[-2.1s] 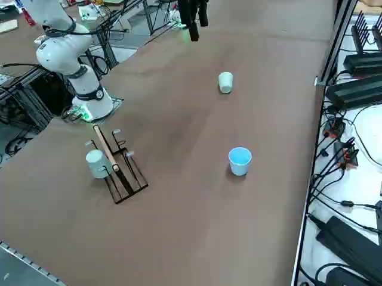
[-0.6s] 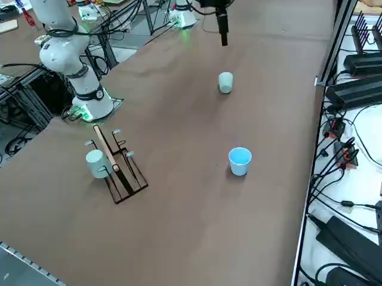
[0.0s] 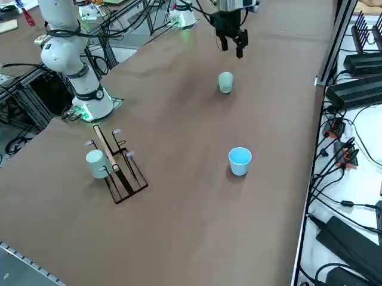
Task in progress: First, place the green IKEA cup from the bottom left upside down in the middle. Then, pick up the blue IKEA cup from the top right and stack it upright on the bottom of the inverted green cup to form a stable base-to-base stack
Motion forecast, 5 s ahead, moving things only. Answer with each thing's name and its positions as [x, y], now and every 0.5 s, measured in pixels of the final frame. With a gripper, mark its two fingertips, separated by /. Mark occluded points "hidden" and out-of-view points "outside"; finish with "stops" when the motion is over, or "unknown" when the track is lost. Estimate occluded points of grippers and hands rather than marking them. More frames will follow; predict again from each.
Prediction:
gripper: [240, 57]/[225, 50] [246, 70]/[228, 66] [244, 78]/[226, 76] [241, 77]/[223, 76] [238, 82]/[220, 82] [236, 81]/[219, 81] [235, 83]/[218, 83] [234, 83]/[219, 83] [235, 81]/[223, 81] [239, 82]/[222, 82] [239, 85]/[221, 85]

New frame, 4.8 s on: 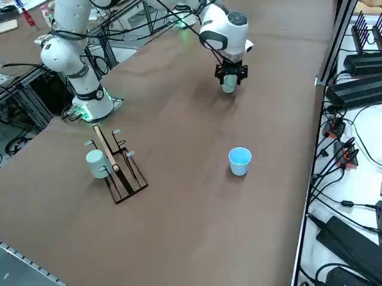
pale green cup: [229, 83] [229, 83] [230, 81] [232, 79] [231, 76] [221, 84] [209, 95] [202, 101] [198, 108] [196, 114] [197, 114]
gripper: [239, 83]/[221, 83] [238, 87]/[221, 86] [237, 86]/[222, 86] [239, 83]/[224, 83] [241, 81]/[223, 80] [231, 93]/[213, 88] [213, 96]/[197, 89] [206, 102]/[191, 95] [202, 112]/[188, 105] [202, 115]/[187, 108] [214, 102]/[198, 97]

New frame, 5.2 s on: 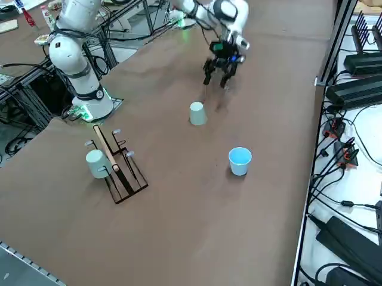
blue cup: [240, 161] [240, 161] [240, 161] [240, 161] [240, 161] [241, 160] [243, 159] [236, 141] [226, 118] [217, 95] [209, 90]
gripper: [223, 86]/[206, 83] [240, 66]/[223, 66] [236, 93]/[223, 86] [237, 133]/[227, 118] [244, 150]/[235, 135] [240, 158]/[233, 145] [238, 151]/[237, 151] [237, 136]/[236, 136] [231, 99]/[231, 98] [217, 81]/[217, 81] [204, 83]/[204, 82]

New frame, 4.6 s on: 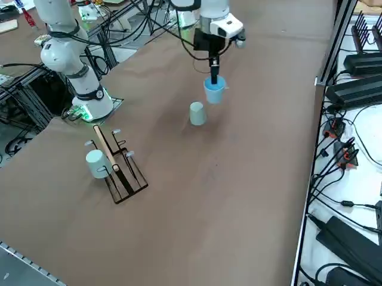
blue cup: [214, 89] [207, 91] [200, 92] [195, 93] stops
gripper: [213, 81]/[213, 81] [202, 82]/[202, 82] [196, 85]/[196, 84] [196, 86]/[196, 85] [197, 86]/[197, 86] [196, 88]/[197, 87] [196, 88]/[196, 88] [196, 90]/[196, 88] [194, 94]/[197, 83] stops

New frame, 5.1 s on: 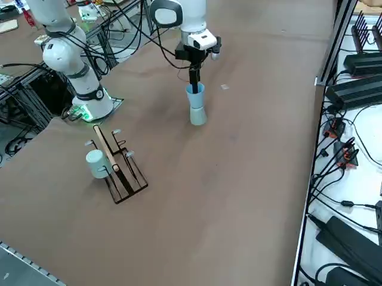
gripper: [195, 93]/[198, 81] [195, 93]/[198, 81] [195, 94]/[198, 82] [195, 94]/[197, 82] [195, 94]/[198, 82] [196, 92]/[198, 80] [196, 92]/[199, 80] [198, 85]/[201, 73] [206, 70]/[208, 58] [208, 55]/[212, 42] [205, 37]/[212, 25]

